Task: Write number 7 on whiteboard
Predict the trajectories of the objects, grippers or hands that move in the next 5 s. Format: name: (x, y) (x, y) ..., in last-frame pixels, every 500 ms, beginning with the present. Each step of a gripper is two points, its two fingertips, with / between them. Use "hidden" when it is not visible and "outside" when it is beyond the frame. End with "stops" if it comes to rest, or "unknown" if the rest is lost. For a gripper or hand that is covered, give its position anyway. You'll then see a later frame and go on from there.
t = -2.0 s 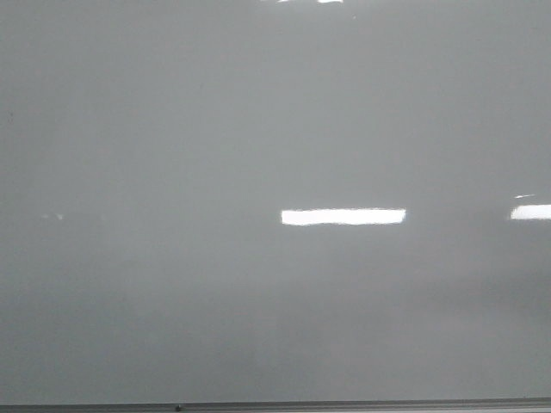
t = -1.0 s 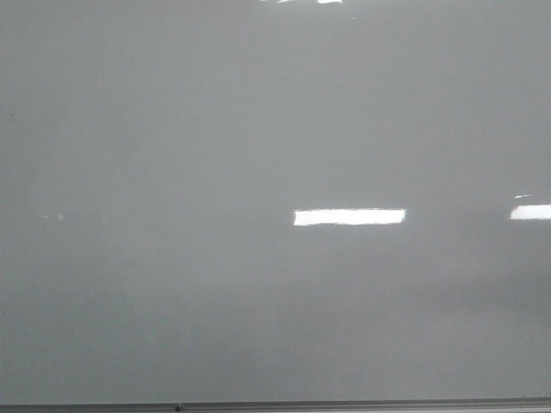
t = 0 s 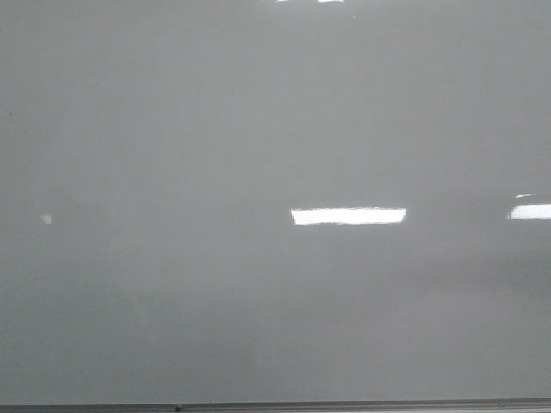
black whiteboard marker with taped red piece: hidden hidden hidden hidden hidden hidden hidden hidden (8, 82) (36, 11) (50, 7)
robot's left gripper: outside outside outside outside outside outside outside outside outside outside (10, 61)/(2, 86)
robot's right gripper: outside outside outside outside outside outside outside outside outside (462, 6)/(500, 1) outside

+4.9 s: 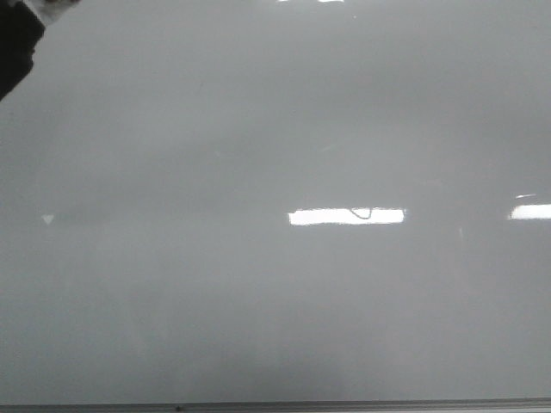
black whiteboard marker with taped red piece: (50, 7) (50, 7) (49, 8) (74, 14) (141, 28) (207, 42) (238, 65) (234, 98) (303, 122) (241, 187) (151, 147)
robot's left gripper: (10, 61)/(2, 86) (10, 61)/(2, 86) (14, 54)/(7, 79) outside outside stops
robot's right gripper: outside outside outside outside outside outside (223, 45)/(244, 47) (231, 77)/(250, 78) (329, 77)/(348, 77) (259, 202)/(277, 198) (141, 64)/(166, 67)

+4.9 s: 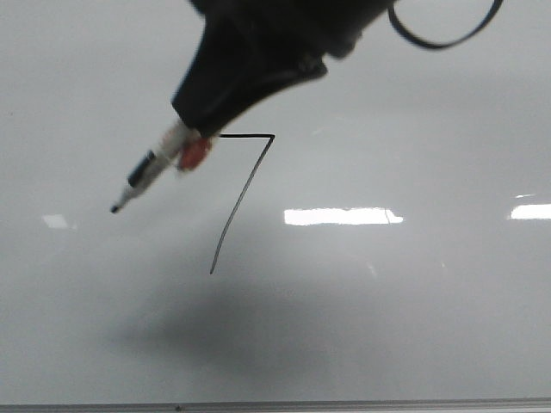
black whiteboard marker with taped red piece: (168, 155) (90, 121) (40, 102) (28, 92) (27, 67) (25, 42) (27, 20) (31, 6) (33, 3) hidden hidden
robot's left gripper: outside outside outside outside outside outside outside outside/(2, 78) outside/(2, 76) outside outside
robot's right gripper: (171, 118)/(193, 116) (86, 33)/(115, 42) outside outside outside outside outside outside stops

